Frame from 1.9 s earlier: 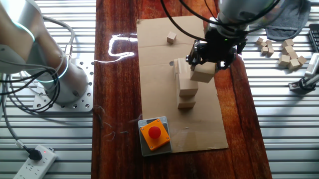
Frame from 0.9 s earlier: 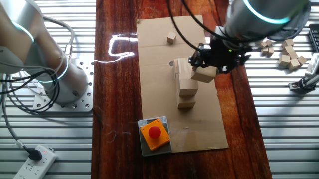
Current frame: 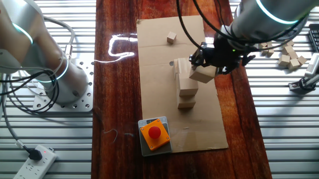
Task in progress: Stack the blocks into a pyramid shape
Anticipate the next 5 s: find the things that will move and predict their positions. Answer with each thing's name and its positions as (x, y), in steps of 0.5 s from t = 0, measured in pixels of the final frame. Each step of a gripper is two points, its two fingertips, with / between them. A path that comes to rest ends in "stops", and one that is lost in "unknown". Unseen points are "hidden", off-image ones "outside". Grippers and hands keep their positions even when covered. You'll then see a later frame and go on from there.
large wooden block: (203, 72) (203, 72) (202, 70) (198, 68) (193, 65) (189, 64) (188, 64) (190, 66) (189, 68) (190, 70) (190, 71)
gripper: (195, 68)/(212, 74) (196, 68)/(212, 74) (195, 66)/(211, 72) (185, 62)/(202, 68) (184, 61)/(202, 67) (182, 61)/(200, 63) (179, 64)/(197, 64) (180, 65)/(198, 65) (181, 67)/(199, 67) (181, 69)/(199, 68) (181, 70)/(199, 70)

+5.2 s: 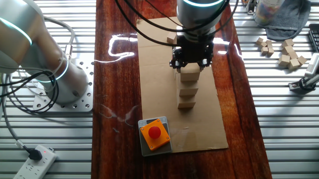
gripper: (181, 71)/(199, 70) (181, 71)/(199, 70) (182, 72)/(199, 70) (181, 72)/(199, 70) (179, 72)/(202, 69) (178, 70)/(202, 67) (176, 69)/(204, 65) (176, 63)/(207, 62) (183, 57)/(207, 60) (194, 55)/(201, 58) (198, 54)/(198, 54)

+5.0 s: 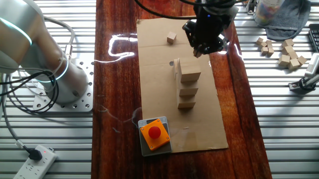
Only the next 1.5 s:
gripper: (198, 55)/(198, 55) (197, 52)/(197, 52) (190, 44)/(190, 44) (187, 39)/(187, 39)

